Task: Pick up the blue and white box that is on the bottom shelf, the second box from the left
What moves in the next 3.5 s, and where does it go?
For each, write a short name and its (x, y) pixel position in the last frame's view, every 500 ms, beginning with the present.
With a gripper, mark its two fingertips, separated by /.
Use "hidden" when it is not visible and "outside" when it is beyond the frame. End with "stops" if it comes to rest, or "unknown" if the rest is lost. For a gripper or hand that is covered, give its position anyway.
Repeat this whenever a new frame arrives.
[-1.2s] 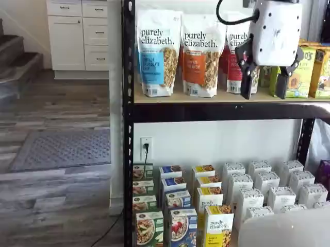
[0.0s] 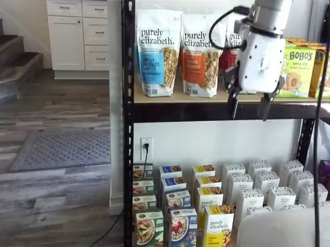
white gripper with black fingers: (233, 119)/(264, 120) (219, 144)/(249, 145) (206, 166)/(234, 166) (197, 186)/(224, 187) (191, 200)/(216, 201) (186, 210)/(210, 211) (182, 217)/(206, 217) (180, 221)/(204, 220)

